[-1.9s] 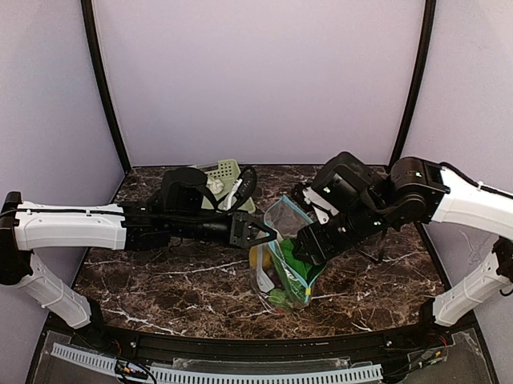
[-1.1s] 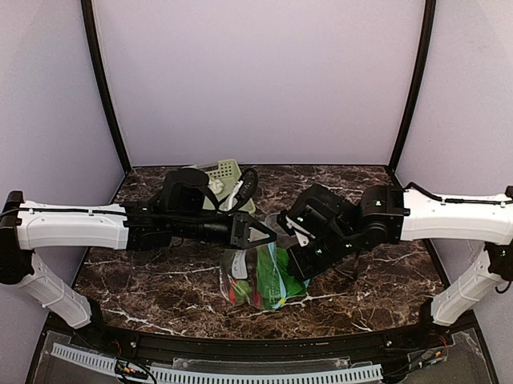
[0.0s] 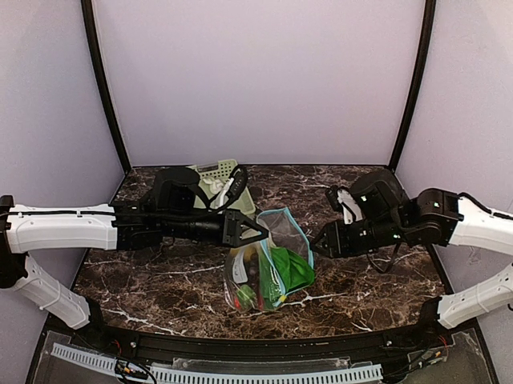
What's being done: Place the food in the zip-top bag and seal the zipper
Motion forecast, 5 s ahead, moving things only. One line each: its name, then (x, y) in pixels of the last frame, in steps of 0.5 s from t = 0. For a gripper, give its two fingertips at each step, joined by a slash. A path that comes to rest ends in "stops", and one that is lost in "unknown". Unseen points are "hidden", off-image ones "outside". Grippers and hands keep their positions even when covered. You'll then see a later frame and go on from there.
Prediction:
clear zip-top bag with blue zipper: (270, 262) (275, 257) (284, 249) (278, 253) (285, 259) (287, 263) stops
green bok choy: (288, 266) (286, 260) (284, 250) (277, 255) (282, 260) (283, 263) (280, 265) (274, 266) stops
left gripper: (269, 232)/(269, 235) (266, 230)/(266, 233) (261, 226)/(261, 230) (260, 228)/(260, 231) (263, 229)/(263, 233) (226, 192)/(225, 196) (212, 178)/(211, 182) (212, 178)/(210, 183) (215, 179)/(212, 185) (214, 177)/(211, 183) (210, 171)/(208, 176)
right gripper: (310, 244)/(311, 248) (301, 243)/(302, 247) (299, 233)/(300, 236) (297, 240)/(298, 243) (299, 242)/(300, 245) (298, 243)/(299, 247) (294, 243)/(294, 247) (287, 243)/(288, 246) (284, 246)/(285, 249) stops

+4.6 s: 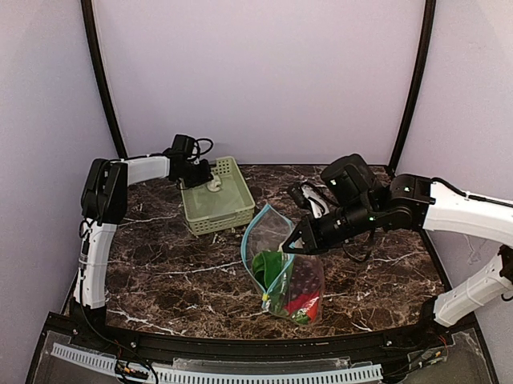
clear zip-top bag with blue zipper: (284, 265) (283, 264) (283, 264) (284, 263) (285, 264) (291, 262) (299, 262) (302, 262) (300, 262) (304, 258) (304, 253)
green bok choy: (272, 266) (272, 265) (272, 263) (274, 263) (277, 263) (283, 260) (288, 261) (289, 263) (288, 262) (292, 254) (293, 249)
white garlic bulb: (214, 183) (211, 175) (208, 167) (225, 180) (260, 212) (280, 230) (290, 235) hidden hidden (301, 226) (298, 225)
left gripper: (213, 176)/(210, 181) (209, 169)/(207, 174) (205, 162)/(204, 167) (221, 177)/(220, 181) (254, 211)/(254, 215) (275, 228)/(275, 232) (290, 233)/(290, 237) (301, 234)/(300, 239) (305, 234)/(304, 239) (286, 225)/(285, 229) (269, 261)/(268, 265)
right gripper: (282, 246)/(283, 250) (284, 244)/(285, 248) (286, 243)/(287, 246) (290, 242)/(291, 245) (295, 242)/(296, 245) (300, 241)/(300, 244) (302, 243)/(303, 246) (303, 244)/(304, 247) (305, 242)/(306, 245) (310, 235)/(310, 238) (310, 230)/(310, 234)

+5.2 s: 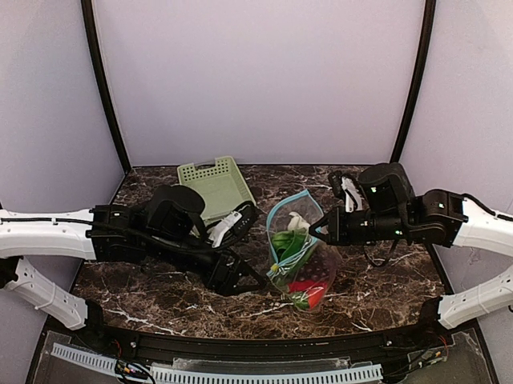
left gripper: (265, 282)/(264, 286) (275, 280)/(274, 284) (282, 271)/(280, 275) (285, 263)/(283, 267) (283, 263)/(281, 267) (279, 262)/(278, 265) (276, 261)/(275, 264) (274, 261)/(273, 265) (272, 258)/(270, 262) (269, 256)/(267, 260) (266, 252)/(264, 256)
right gripper: (309, 230)/(309, 233) (309, 229)/(309, 232) (309, 229)/(309, 232) (310, 227)/(311, 230) (312, 225)/(312, 229) (309, 218)/(310, 222) (295, 217)/(296, 221) (284, 234)/(286, 239) (278, 245)/(282, 250) (276, 245)/(281, 250) (286, 235)/(290, 240)

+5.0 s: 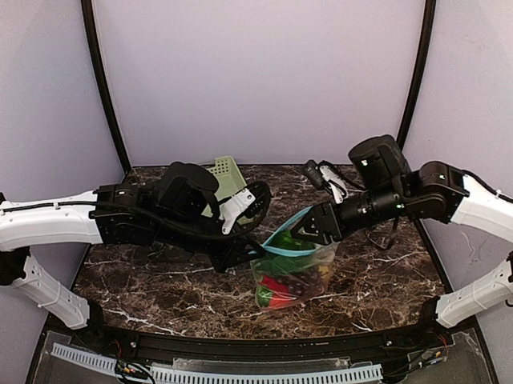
green bok choy: (288, 253) (287, 253) (284, 256) (285, 256) (288, 254) (289, 255) (291, 256) (291, 257) (288, 259) stops
left gripper: (265, 252)/(264, 255) (263, 254)/(261, 257) (261, 256)/(260, 259) (265, 255)/(263, 260) (261, 251)/(259, 255) (260, 248)/(258, 252) (260, 251)/(258, 254) (260, 251)/(258, 254) (259, 249)/(258, 252) (258, 246)/(257, 249) (260, 242)/(258, 246)
right gripper: (291, 230)/(293, 236) (305, 236)/(307, 242) (290, 257)/(292, 261) (297, 254)/(299, 258) (298, 254)/(300, 258) (297, 247)/(299, 252) (294, 237)/(297, 241) (288, 240)/(292, 246) (285, 250)/(290, 256) (283, 261)/(288, 267) (280, 251)/(284, 257)

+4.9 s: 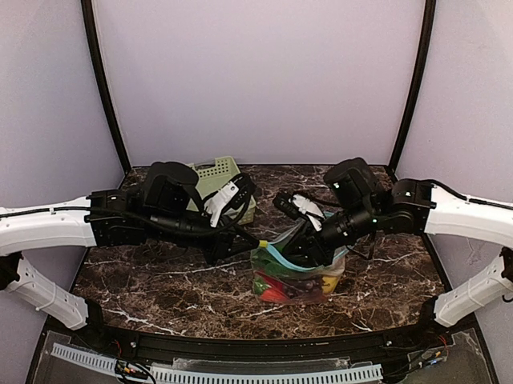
clear zip-top bag with blue zipper: (299, 263) (301, 265) (303, 267) (303, 268) (303, 269) (302, 270) (300, 270) (298, 270) (297, 272) stops
white garlic bulb: hidden hidden (330, 246) (330, 246) (330, 248) (329, 249) (328, 250) (327, 251) (325, 256) (325, 261) (324, 262)
left gripper: (260, 242)/(258, 246) (260, 244)/(259, 248) (261, 246)/(260, 250) (261, 247)/(259, 251) (261, 249)/(259, 253) (260, 250)/(259, 254) (259, 250)/(257, 253) (256, 244)/(255, 247) (253, 240)/(252, 243) (249, 237)/(248, 241) (246, 235)/(245, 238)
right gripper: (281, 252)/(285, 258) (272, 248)/(275, 252) (262, 243)/(265, 247) (261, 244)/(263, 248) (264, 250)/(266, 254) (263, 252)/(264, 256) (261, 249)/(262, 253) (261, 244)/(263, 248) (267, 242)/(268, 246) (273, 241)/(275, 245) (273, 240)/(274, 244)

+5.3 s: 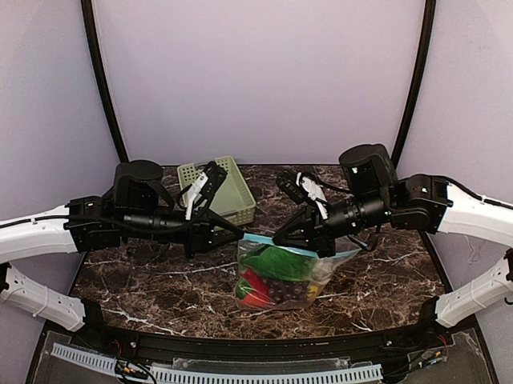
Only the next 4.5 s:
white garlic bulb: (323, 262) (325, 265) (325, 266) (325, 263) (323, 259) (322, 262) (321, 268) (319, 275) (318, 277) (316, 278)
left gripper: (244, 234)/(243, 237) (247, 237)/(245, 241) (260, 250)/(258, 255) (264, 248)/(263, 253) (263, 243)/(262, 247) (263, 243)/(262, 246) (263, 242)/(262, 245) (262, 239)/(261, 242) stops
right gripper: (273, 239)/(274, 243) (280, 246)/(281, 250) (278, 247)/(281, 251) (283, 245)/(286, 249) (303, 240)/(305, 244) (309, 244)/(311, 249) (299, 250)/(303, 256) (291, 250)/(297, 258) (289, 253)/(295, 261) (285, 255)/(290, 263)

